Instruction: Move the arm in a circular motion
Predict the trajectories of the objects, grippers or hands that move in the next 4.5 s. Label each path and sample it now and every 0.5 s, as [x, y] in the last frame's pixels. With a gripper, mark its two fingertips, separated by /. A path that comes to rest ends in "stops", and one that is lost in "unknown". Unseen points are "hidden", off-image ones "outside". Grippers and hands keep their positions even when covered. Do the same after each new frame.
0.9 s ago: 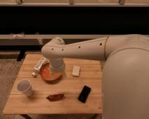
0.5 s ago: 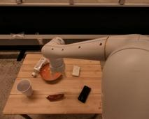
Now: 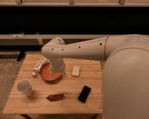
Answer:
robot's right gripper: [52, 79]/[66, 77] [52, 79]/[66, 77] [52, 79]/[67, 77] [67, 73]/[81, 74] [70, 67]/[82, 68] [58, 63]/[70, 63] [43, 64]/[56, 62] [30, 74]/[44, 69] [29, 86]/[45, 80] [48, 89]/[65, 86]

